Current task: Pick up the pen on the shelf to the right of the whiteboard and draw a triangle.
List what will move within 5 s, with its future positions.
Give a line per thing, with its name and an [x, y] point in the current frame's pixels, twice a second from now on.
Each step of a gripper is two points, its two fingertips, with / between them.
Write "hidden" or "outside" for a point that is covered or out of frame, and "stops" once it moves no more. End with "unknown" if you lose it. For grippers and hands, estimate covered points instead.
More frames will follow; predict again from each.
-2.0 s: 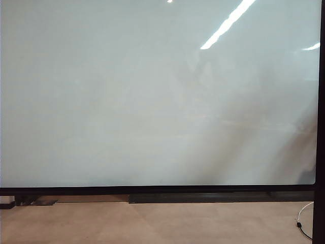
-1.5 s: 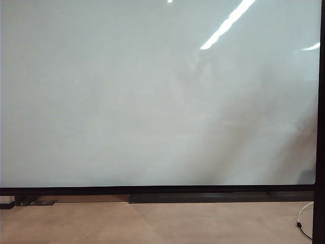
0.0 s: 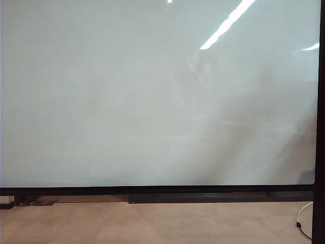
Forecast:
white marker pen: hidden hidden hidden hidden hidden hidden [194, 17] [182, 39] [177, 43] [182, 39] [185, 38]
robot's right gripper: outside outside outside outside outside outside [208, 17]/[210, 18] [193, 40]/[196, 40] [187, 47]/[189, 47] [195, 41]/[198, 41] [195, 40]/[198, 40]

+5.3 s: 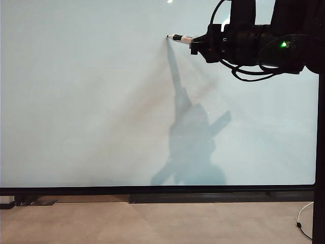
white marker pen: [185, 40] [184, 40] [184, 40] [185, 40] [182, 38] [180, 43] [177, 52] [171, 64] [168, 72] [164, 78] [157, 89]
robot's right gripper: [194, 41]/[197, 41] [193, 42]/[196, 42] [186, 40]/[189, 40] [194, 41]/[197, 42] [193, 41]/[195, 42] [191, 47]/[193, 48] [187, 58]/[189, 59] [181, 68]/[184, 68] [178, 79]/[181, 79] [174, 81]/[176, 82] [167, 92]/[169, 92]

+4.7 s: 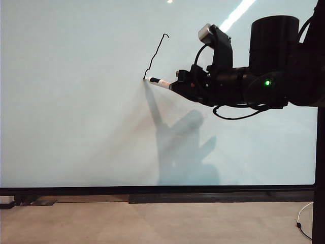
white marker pen: [162, 83] [155, 92] [153, 95] [146, 105] [140, 112] [135, 114] [133, 118] [132, 119] [133, 122] [136, 123] [138, 122]
robot's right gripper: [173, 87]/[175, 88] [163, 95]/[166, 96] [161, 98]/[163, 99] [155, 103]/[157, 104] [146, 115]/[149, 115] [143, 116]/[145, 117] [140, 121]/[143, 122] [140, 122]/[142, 123] [140, 123]/[143, 124] [144, 125]/[147, 126] [148, 124]/[151, 125]

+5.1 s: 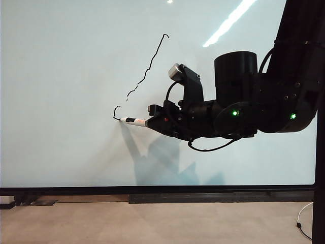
white marker pen: [139, 122] [157, 122] [176, 122] [201, 123] [232, 123] [216, 77] [199, 30] [191, 19] [188, 31] [181, 34] [181, 34]
robot's right gripper: [149, 124]/[151, 125] [164, 126]/[166, 127] [186, 124]/[189, 125] [212, 125]/[214, 126] [244, 122]/[247, 123] [266, 120]/[269, 121] [212, 20]/[214, 22] [197, 17]/[199, 20] [194, 27]/[197, 30] [185, 30]/[187, 33] [186, 30]/[188, 33]

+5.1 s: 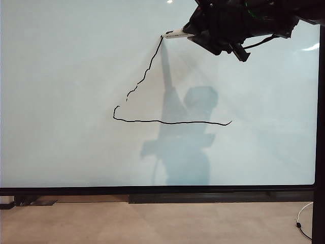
white marker pen: [181, 34] [187, 41] [193, 48] [203, 58] [209, 60] [215, 68] [225, 83] [231, 87] [239, 99] [243, 108] [248, 111]
robot's right gripper: [186, 30]/[189, 33] [192, 39]/[194, 42] [197, 45]/[199, 48] [209, 56]/[211, 58] [216, 58]/[218, 60] [223, 67]/[226, 69] [230, 83]/[233, 85] [239, 89]/[241, 91] [245, 97]/[247, 99] [249, 109]/[252, 111] [257, 114]/[260, 116]

